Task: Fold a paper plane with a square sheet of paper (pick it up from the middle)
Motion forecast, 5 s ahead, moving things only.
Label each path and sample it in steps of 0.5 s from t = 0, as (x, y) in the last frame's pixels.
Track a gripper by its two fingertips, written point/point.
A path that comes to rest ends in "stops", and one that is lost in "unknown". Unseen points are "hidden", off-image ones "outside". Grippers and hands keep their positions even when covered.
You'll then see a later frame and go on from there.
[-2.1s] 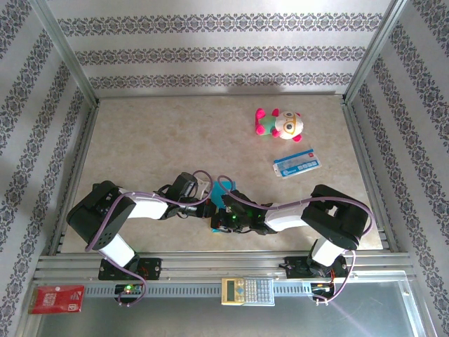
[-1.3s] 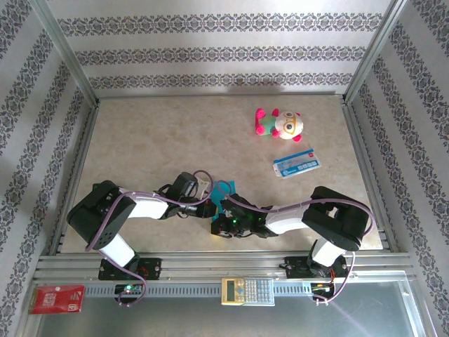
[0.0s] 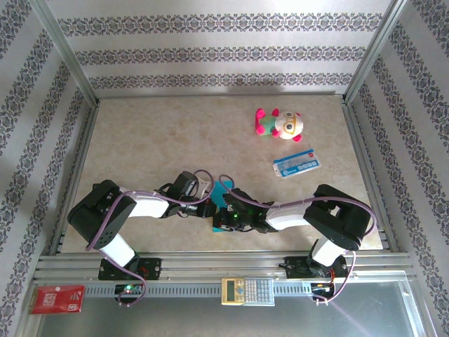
robot's right gripper: (213, 224)/(213, 224) (214, 228)/(214, 228) (219, 221)/(219, 221) (222, 208)/(222, 208) (227, 209)/(227, 210) (227, 210)/(227, 210) (225, 208)/(226, 208) (221, 212)/(222, 212) (223, 215)/(223, 215) (220, 219)/(220, 219) (228, 206)/(228, 206)

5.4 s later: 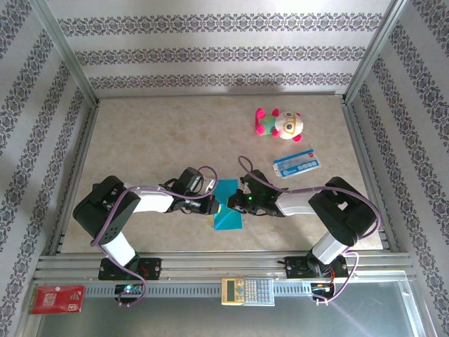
robot's left gripper: (219, 211)/(219, 211) (219, 211)/(219, 211) (219, 211)/(219, 211) (219, 211)/(220, 211) (220, 210)/(221, 210) (209, 204)/(218, 206) (219, 223)/(220, 223) stops
robot's right gripper: (228, 205)/(228, 205) (236, 201)/(236, 201) (227, 209)/(227, 209) (226, 212)/(226, 212) (227, 212)/(227, 212) (226, 212)/(227, 212) (226, 212)/(227, 212) (226, 212)/(227, 212) (226, 212)/(227, 212) (226, 209)/(227, 209) (220, 214)/(221, 214)

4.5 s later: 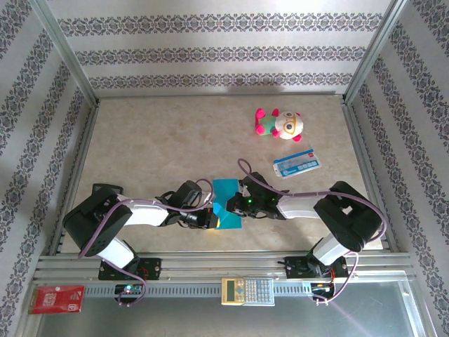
robot's left gripper: (218, 226)/(219, 226) (218, 226)/(219, 226) (218, 226)/(219, 226) (218, 226)/(218, 226) (218, 226)/(218, 226) (218, 226)/(218, 226) (218, 226)/(218, 226) (219, 225)/(219, 225) (215, 195)/(220, 195) (210, 204)/(216, 203) (221, 205)/(221, 205)
robot's right gripper: (226, 209)/(227, 209) (220, 214)/(221, 214) (221, 218)/(221, 218) (223, 217)/(223, 217) (228, 211)/(228, 211) (234, 204)/(234, 204) (237, 201)/(237, 201) (245, 190)/(245, 190) (234, 201)/(235, 201) (235, 205)/(237, 205) (239, 219)/(245, 220)

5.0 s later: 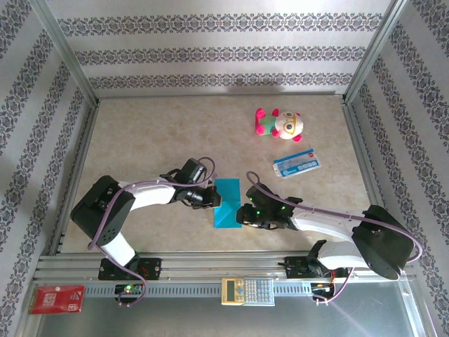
robot's left gripper: (221, 205)/(221, 205) (219, 208)/(220, 208) (219, 208)/(220, 208) (219, 208)/(220, 208) (219, 208)/(220, 208) (219, 208)/(220, 208) (219, 208)/(220, 208) (220, 206)/(224, 206) (205, 171)/(213, 168) (185, 181)/(193, 176) (195, 188)/(200, 184)
robot's right gripper: (239, 219)/(245, 220) (237, 222)/(243, 224) (235, 223)/(241, 225) (229, 218)/(236, 220) (228, 209)/(237, 211) (235, 216)/(241, 218) (237, 221)/(240, 222) (239, 220)/(239, 220) (259, 187)/(259, 187) (234, 209)/(234, 209) (216, 214)/(217, 214)

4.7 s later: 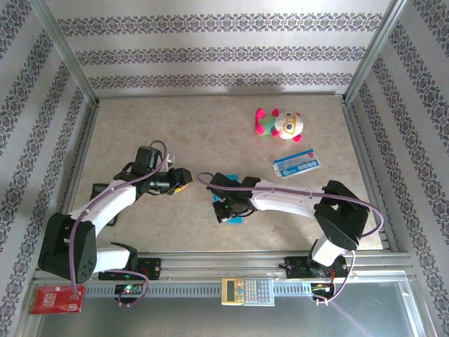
robot's left gripper: (186, 185)/(193, 180) (207, 184)/(209, 182) (221, 185)/(223, 184) (220, 188)/(221, 187) stops
robot's right gripper: (223, 214)/(223, 214) (218, 216)/(218, 215) (217, 216)/(218, 216) (216, 214)/(219, 213) (217, 213)/(222, 212) (221, 210)/(222, 209) (227, 202)/(227, 202) (229, 205)/(230, 205) (231, 203)/(232, 202) stops

